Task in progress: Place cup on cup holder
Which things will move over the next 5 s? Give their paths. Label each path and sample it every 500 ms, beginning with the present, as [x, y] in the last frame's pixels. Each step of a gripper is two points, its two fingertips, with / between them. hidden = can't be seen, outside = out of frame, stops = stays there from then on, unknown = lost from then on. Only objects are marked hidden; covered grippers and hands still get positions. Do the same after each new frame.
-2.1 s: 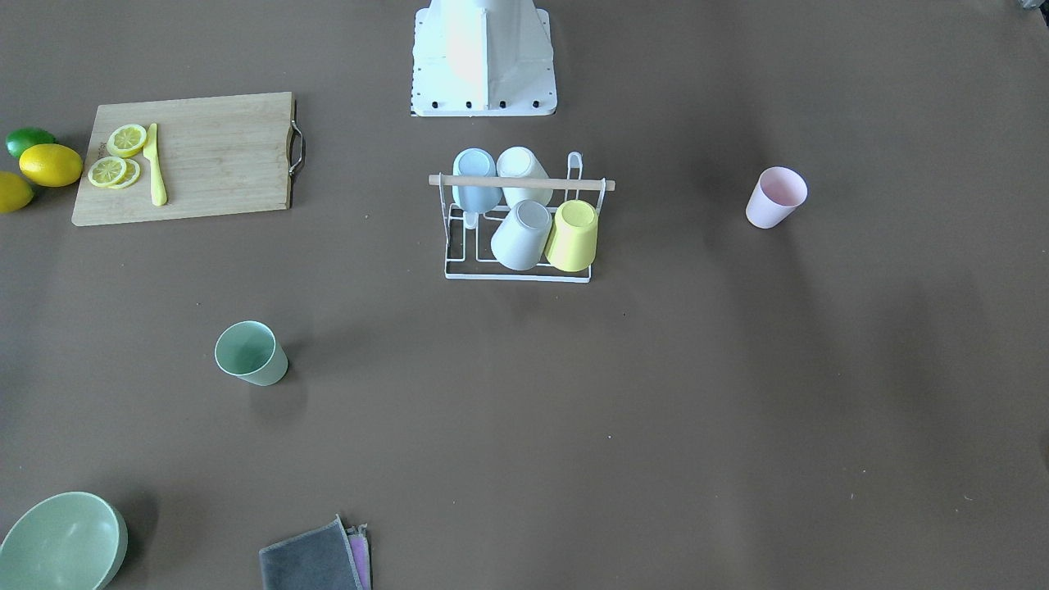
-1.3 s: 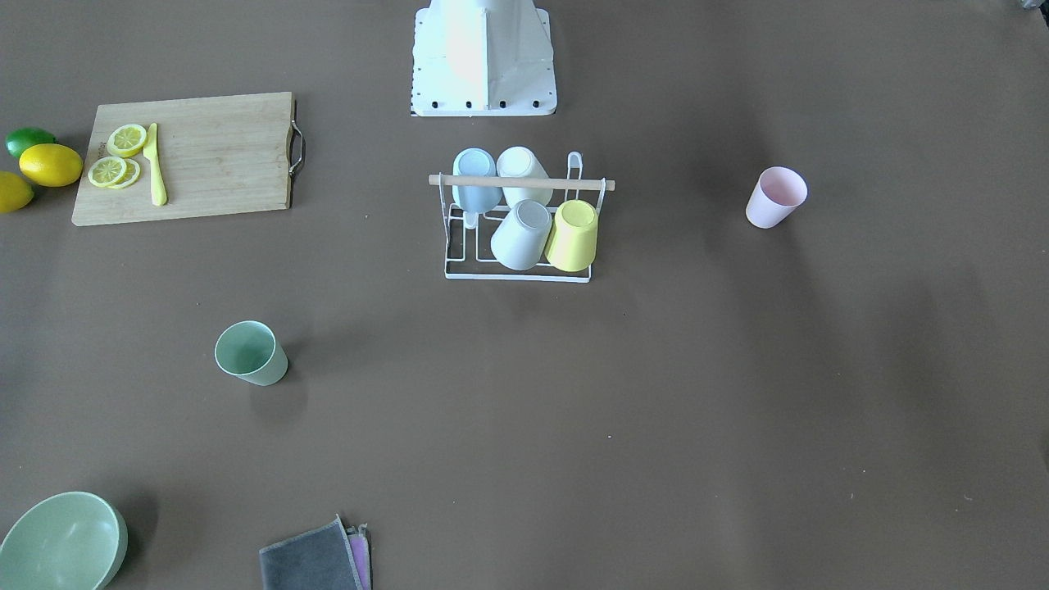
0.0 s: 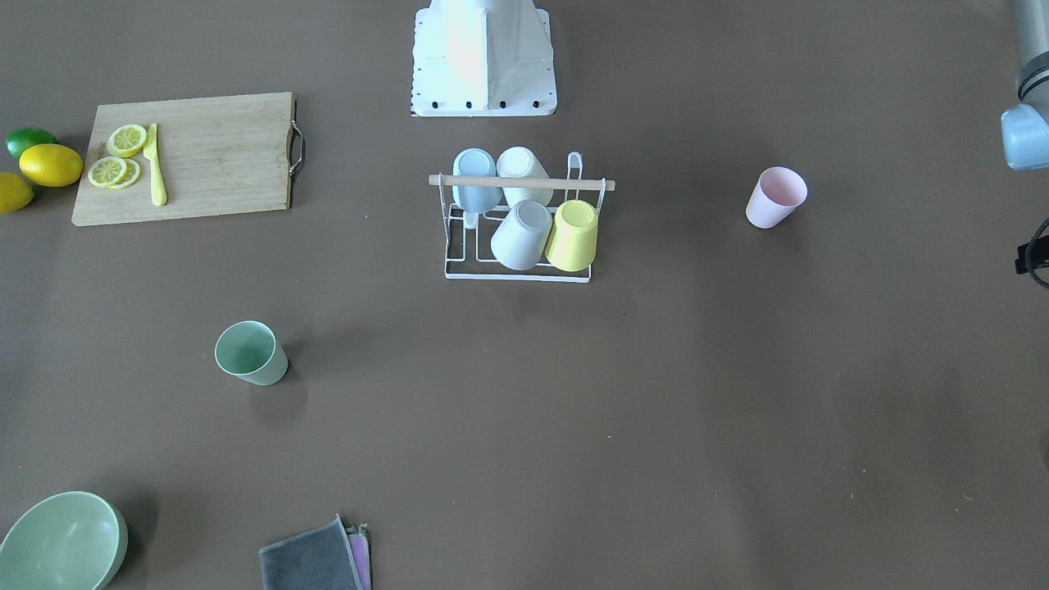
robot's left gripper: outside/[1021, 267] outside/[1000, 269] [1044, 274]/[970, 275] [1011, 266]/[936, 267] [956, 272]/[885, 269] [913, 283]/[846, 273] [866, 281]/[804, 264] [846, 268]/[788, 245] [813, 256]/[761, 229] [807, 240]/[756, 214] [799, 230]/[750, 203]
robot's right gripper: outside outside outside outside [53, 312]/outside [123, 342]/[42, 365] [166, 400]/[84, 423] [195, 449]/[111, 471] [217, 473]/[135, 495] [250, 470]/[172, 490] [283, 440]/[211, 459]

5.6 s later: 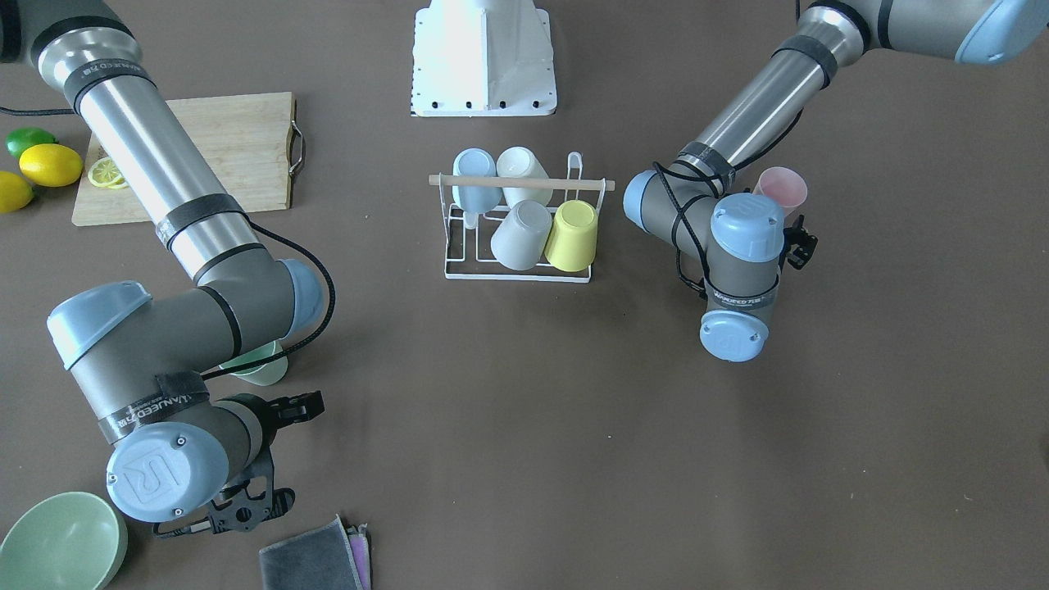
pink cup: [775, 197] [775, 197] [775, 197] [776, 196] [778, 195] [788, 219] [800, 249] [800, 276] [779, 277] [736, 247] [693, 217]
mint green cup: [251, 352] [251, 352] [251, 352] [251, 352] hidden hidden hidden hidden hidden hidden [239, 379]
robot's left gripper: [796, 217]/[748, 192] [798, 210]/[750, 186] [800, 205]/[753, 180] [802, 201]/[756, 176] [803, 197]/[760, 175] [805, 196]/[769, 178] [834, 236]/[798, 215] [842, 285]/[805, 255] [807, 308]/[772, 271] [779, 291]/[747, 252] [710, 253]/[686, 217]
robot's right gripper: [306, 402]/[239, 419] [297, 382]/[232, 403] [289, 373]/[226, 397] [290, 370]/[227, 393] [295, 364]/[234, 386] [294, 362]/[233, 382] [295, 359]/[233, 378] [294, 353]/[237, 372] [282, 351]/[239, 366] [277, 361]/[230, 376] [286, 384]/[236, 403]

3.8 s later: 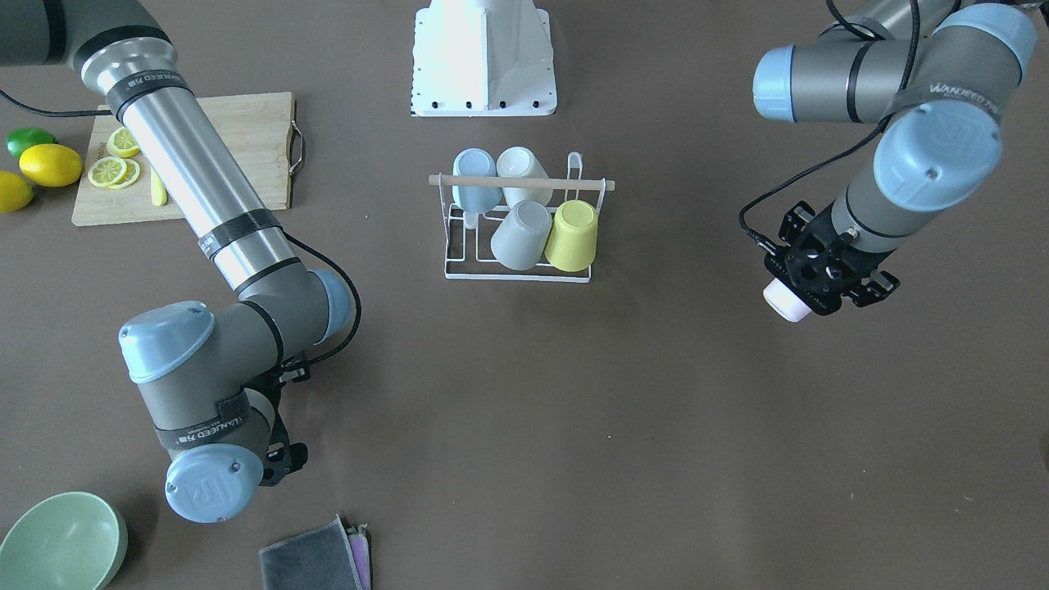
pink cup: [798, 290] [755, 260] [712, 230] [670, 184] [664, 154] [660, 127] [644, 118] [623, 118] [604, 119] [595, 126] [587, 132]
mint green cup: hidden hidden hidden [256, 391] [275, 424] [291, 458] [323, 434] [361, 382] [400, 331] [439, 285] [477, 238]
robot's left gripper: [822, 300]/[787, 265] [792, 303]/[759, 264] [747, 272]/[719, 235] [680, 216]/[657, 182] [673, 165]/[640, 134] [679, 157]/[637, 129] [642, 137]/[602, 109] [620, 141]/[582, 113] [614, 150]/[575, 120] [600, 156]/[562, 126] [598, 161]/[560, 131]
robot's right gripper: [285, 351]/[242, 366] [278, 356]/[233, 371] [278, 372]/[229, 389] [307, 399]/[256, 421] [324, 420]/[273, 447] [341, 463]/[284, 494] [362, 436]/[307, 471] [390, 392]/[344, 435] [452, 310]/[421, 361] [478, 251]/[461, 303] [509, 213]/[496, 266]

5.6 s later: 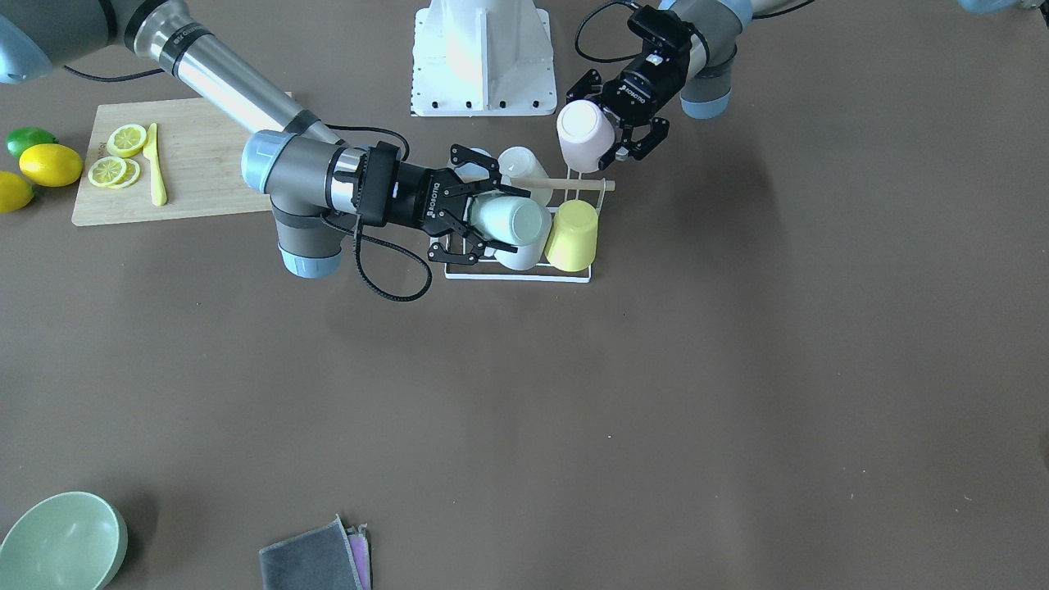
pink cup: [585, 136] [578, 154] [572, 172] stops
mint green cup: [506, 218] [498, 215] [490, 213] [484, 220] [477, 219] [473, 219] [471, 225] stops
robot's left gripper: [597, 164]/[559, 135] [594, 169]/[556, 140] [595, 170]/[554, 139] [605, 165]/[558, 130] [670, 163]/[611, 131] [763, 249]/[692, 221] [887, 312]/[810, 285] [987, 297]/[913, 280] outside/[1036, 268] outside outside
robot's right gripper: [535, 198]/[523, 248] [527, 192]/[516, 240] [517, 194]/[507, 242] [509, 203]/[497, 251] [501, 198]/[491, 246] [500, 194]/[490, 244] [495, 186]/[480, 253] [483, 215]/[460, 287] [475, 280]/[425, 353] [396, 337]/[316, 388] [264, 269]/[162, 290]

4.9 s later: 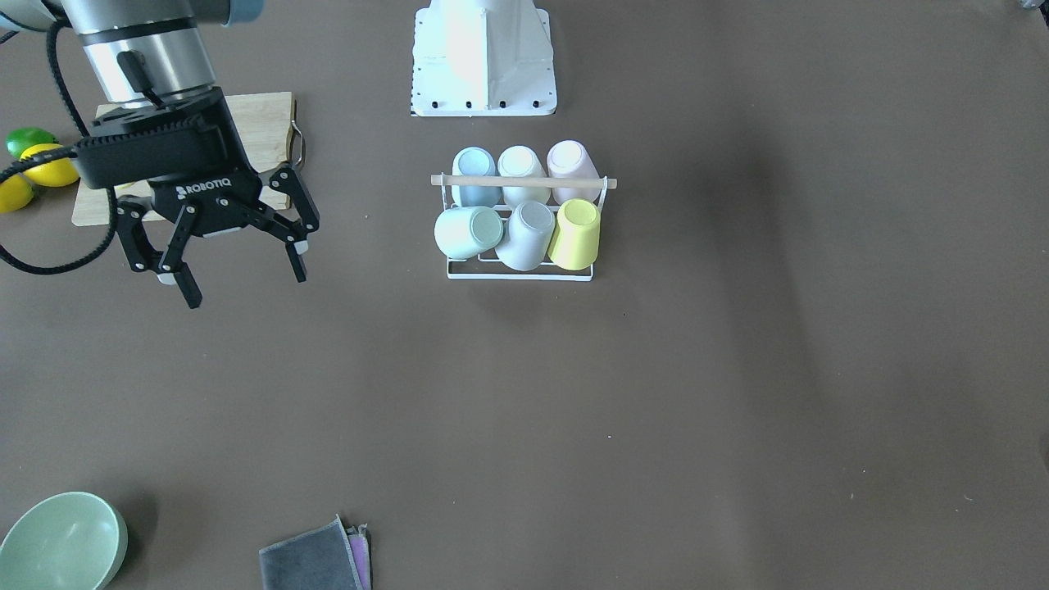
robot's left gripper: outside outside outside/[1047, 217] outside/[1037, 205] outside/[1032, 181] outside/[1031, 176] outside/[1031, 171] outside/[1029, 169] outside/[1033, 163] outside/[1035, 161] outside/[1042, 158]
robot's right gripper: [298, 282]/[200, 307] [107, 271]/outside outside outside outside outside outside outside stops

